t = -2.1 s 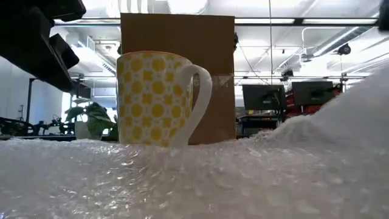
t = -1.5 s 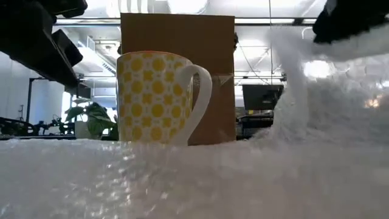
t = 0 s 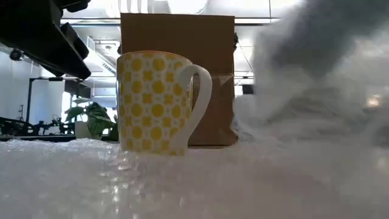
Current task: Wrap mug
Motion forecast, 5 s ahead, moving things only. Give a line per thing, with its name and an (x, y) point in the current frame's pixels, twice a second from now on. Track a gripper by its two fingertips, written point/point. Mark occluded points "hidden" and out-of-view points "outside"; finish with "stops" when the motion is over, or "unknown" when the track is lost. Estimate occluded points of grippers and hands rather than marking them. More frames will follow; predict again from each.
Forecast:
bubble wrap sheet: (216, 153) (182, 141) (149, 140) (149, 139) (149, 139) (131, 109) (135, 111) (136, 115) stops
left gripper: (90, 76)/(88, 54) (88, 71)/(101, 47) (87, 56)/(118, 38) (104, 75)/(126, 64) (105, 77)/(126, 66) (100, 68)/(119, 56) (95, 68)/(119, 56) (98, 73)/(117, 60) (98, 69)/(115, 55) (100, 66)/(113, 52) (103, 68)/(117, 54)
right gripper: (270, 62)/(286, 71) (198, 24)/(219, 35) (179, 44)/(197, 53) (179, 40)/(194, 49) (177, 38)/(193, 47) (175, 38)/(190, 47) (176, 37)/(191, 46) (175, 37)/(190, 46) (170, 37)/(186, 46) (168, 37)/(183, 47) (170, 40)/(186, 48)

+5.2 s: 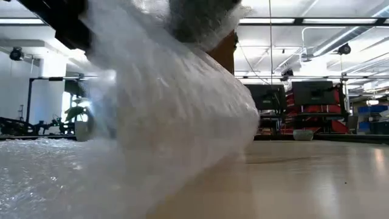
bubble wrap sheet: (135, 117) (139, 118) (140, 117) (140, 116) (135, 114) (135, 114) (123, 114) (106, 100) (106, 96) stops
left gripper: (105, 68)/(119, 55) (105, 67)/(121, 53) (98, 60)/(115, 44) (76, 57)/(94, 43) (0, 106)/(9, 97) (0, 137)/(3, 131) (9, 103)/(27, 91) (91, 33)/(109, 18) (115, 50)/(134, 38) (115, 50)/(134, 38) (109, 49)/(129, 38)
right gripper: (171, 41)/(187, 49) (171, 41)/(186, 49) (167, 40)/(181, 47) (165, 38)/(179, 47) (159, 38)/(173, 46) (159, 38)/(173, 46) (157, 38)/(171, 46) (143, 40)/(158, 49) (149, 45)/(167, 50) (158, 19)/(191, 20) (160, 49)/(179, 52)

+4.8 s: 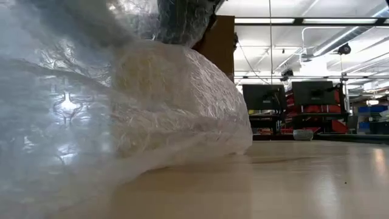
bubble wrap sheet: (107, 96) (107, 96) (108, 96) (107, 96) (107, 96) (106, 96) (106, 96) (107, 95) (109, 94) (108, 92) (114, 90)
left gripper: (115, 50)/(135, 38) (100, 47)/(120, 40) (113, 47)/(135, 35) (119, 46)/(144, 33) (123, 45)/(148, 25) (125, 46)/(153, 30) (52, 32)/(94, 15) (64, 36)/(101, 24) (89, 44)/(117, 33) (96, 60)/(123, 46) (87, 58)/(114, 43)
right gripper: (163, 47)/(181, 50) (157, 52)/(176, 55) (157, 53)/(178, 56) (155, 50)/(176, 53) (160, 51)/(180, 54) (165, 53)/(186, 55) (166, 54)/(188, 55) (169, 51)/(190, 52) (170, 23)/(191, 22) (173, 32)/(194, 33) (177, 47)/(199, 48)

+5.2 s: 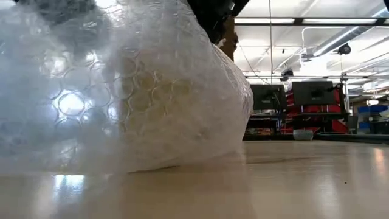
yellow patterned mug: (163, 108) (174, 106) (179, 106) (183, 106) (183, 106) (175, 104) (170, 104) stops
bubble wrap sheet: (117, 89) (139, 81) (143, 82) (148, 84) (148, 85) (190, 86) (201, 89) (202, 89) (204, 89) stops
left gripper: (82, 55)/(109, 40) (115, 67)/(140, 46) (120, 66)/(145, 44) (124, 64)/(151, 43) (108, 64)/(130, 43) (97, 82)/(125, 57) (85, 42)/(118, 28) (95, 47)/(126, 33) (107, 62)/(136, 46) (107, 63)/(136, 46) (102, 63)/(129, 45)
right gripper: (179, 52)/(201, 54) (185, 52)/(210, 54) (188, 52)/(214, 53) (191, 52)/(218, 52) (191, 52)/(219, 52) (184, 44)/(207, 45) (169, 47)/(191, 50) (165, 48)/(188, 51) (169, 36)/(193, 38) (177, 12)/(205, 12) (167, 38)/(194, 38)

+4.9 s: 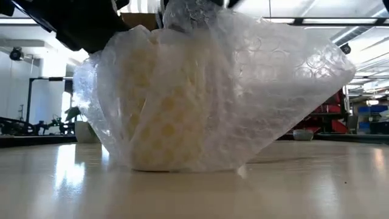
yellow patterned mug: (168, 105) (169, 105) (171, 105) (178, 104) (184, 104) (185, 104) (180, 105) (173, 107) stops
bubble wrap sheet: (204, 89) (210, 90) (216, 90) (226, 88) (236, 86) (237, 86) (221, 90) (195, 96) (190, 96) stops
left gripper: (105, 63)/(134, 46) (94, 62)/(110, 43) (88, 63)/(96, 41) (104, 69)/(123, 48) (120, 75)/(149, 55) (121, 75)/(150, 55) (121, 74)/(149, 55) (117, 63)/(152, 43) (120, 56)/(158, 38) (125, 65)/(157, 50) (125, 70)/(155, 55)
right gripper: (167, 37)/(194, 37) (169, 42)/(194, 43) (173, 43)/(197, 44) (185, 27)/(208, 27) (198, 12)/(219, 9) (199, 16)/(220, 13) (190, 32)/(215, 32) (177, 51)/(205, 54) (174, 54)/(203, 56) (174, 53)/(203, 55) (179, 38)/(203, 40)

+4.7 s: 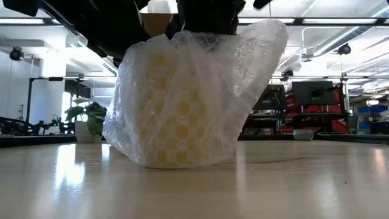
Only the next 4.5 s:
yellow patterned mug: (171, 108) (171, 108) (171, 108) (171, 108) (171, 108) (176, 107) (190, 105) (210, 103) stops
bubble wrap sheet: (190, 96) (191, 95) (193, 96) (186, 96) (182, 97) (189, 95) (204, 88) (223, 80) (222, 81) (217, 83)
left gripper: (125, 70)/(155, 55) (125, 70)/(155, 55) (123, 70)/(154, 55) (124, 70)/(155, 55) (106, 46)/(142, 30) (106, 66)/(141, 48) (115, 77)/(148, 57) (130, 75)/(160, 55) stops
right gripper: (174, 52)/(203, 55) (182, 29)/(204, 30) (179, 46)/(207, 49) (169, 56)/(196, 58) (165, 60)/(191, 62) (166, 59)/(193, 61) (178, 49)/(203, 51) (201, 27)/(223, 26) (234, 11)/(258, 12) (236, 20)/(261, 19)

